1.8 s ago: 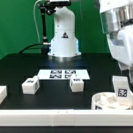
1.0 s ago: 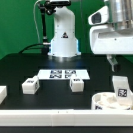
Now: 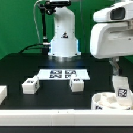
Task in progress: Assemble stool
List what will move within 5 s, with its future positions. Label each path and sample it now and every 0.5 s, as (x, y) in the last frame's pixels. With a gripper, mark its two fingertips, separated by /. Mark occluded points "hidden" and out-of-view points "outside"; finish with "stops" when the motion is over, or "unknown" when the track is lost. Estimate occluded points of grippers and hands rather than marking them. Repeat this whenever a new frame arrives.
white stool leg with tags: (122, 91) (122, 91) (122, 91) (122, 91) (121, 92) (121, 92) (122, 92) (124, 92) (125, 92) (125, 93) (126, 94)
gripper: (121, 74)/outside (121, 75)/outside (124, 81)/outside (124, 88)/(127, 81) (125, 86)/(127, 82) (124, 85)/(128, 82) (121, 85)/(131, 83) (120, 84)/outside (119, 83)/outside (120, 83)/(132, 86) (122, 84)/(127, 86)

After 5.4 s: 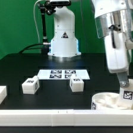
white stool leg with tags: (127, 94) (126, 94) (125, 93) (124, 92) stops
round white stool seat: (112, 103) (111, 103) (110, 102) (109, 101) stops
gripper: (125, 83)/(125, 86) (128, 83)/(124, 87) (129, 83)/(123, 86) (132, 82)/(123, 87) (127, 71)/(124, 74) (126, 69)/(124, 73) (119, 70)/(122, 73) (104, 69)/(112, 70) (94, 70)/(115, 69) (89, 73)/(115, 71) (82, 77)/(108, 74)

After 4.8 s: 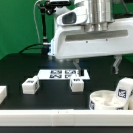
white stool leg with tags: (76, 84) (76, 84) (76, 84) (76, 84) (76, 84) (76, 84) (76, 84) hidden hidden hidden (80, 67)
gripper: (86, 75)/(113, 73) (76, 80)/(100, 79) (73, 82)/(97, 80) (68, 85)/(89, 85) (70, 84)/(91, 83) (68, 82)/(90, 81) (66, 82)/(87, 82) (66, 85)/(86, 85) (65, 88)/(85, 88) (69, 88)/(80, 88) (72, 73)/(84, 73)

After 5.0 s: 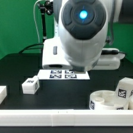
white stool leg with tags: (80, 67) (79, 71) (81, 68) (84, 68) (88, 70) (91, 73) (96, 77) (99, 79) (101, 82) (101, 84) (101, 85)
gripper: (72, 73)/(84, 73) (73, 73)/(84, 73) (74, 70)/(87, 70) (75, 70)/(88, 69) (81, 63)/(96, 62) (83, 62)/(98, 62) (90, 65)/(104, 65) (93, 68)/(106, 68) (95, 71)/(108, 71) (95, 74)/(109, 74) (96, 75)/(109, 75)

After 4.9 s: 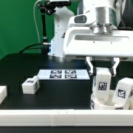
white stool leg with tags: (102, 85) (100, 85) (98, 85) (98, 85) (98, 85) (98, 85) (98, 85) (98, 85) (97, 85) (98, 85) (99, 86)
gripper: (96, 75)/(109, 75) (91, 74)/(113, 75) (86, 63)/(113, 63) (85, 62)/(112, 62) (83, 63)/(110, 62) (83, 61)/(110, 60) (83, 63)/(109, 63) (83, 76)/(110, 77) (87, 77)/(105, 78) (89, 77)/(103, 78) (89, 77)/(100, 79)

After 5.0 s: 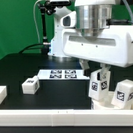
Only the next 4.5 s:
white stool leg with tags: (99, 86) (101, 87) (103, 87) stops
gripper: (89, 77)/(100, 79) (91, 77)/(96, 80) (98, 76)/(97, 80) (103, 76)/(98, 80) (105, 70)/(101, 77) (101, 69)/(105, 76) (99, 71)/(118, 75) (96, 72)/(121, 74) (95, 75)/(122, 73) (92, 78)/(115, 74)

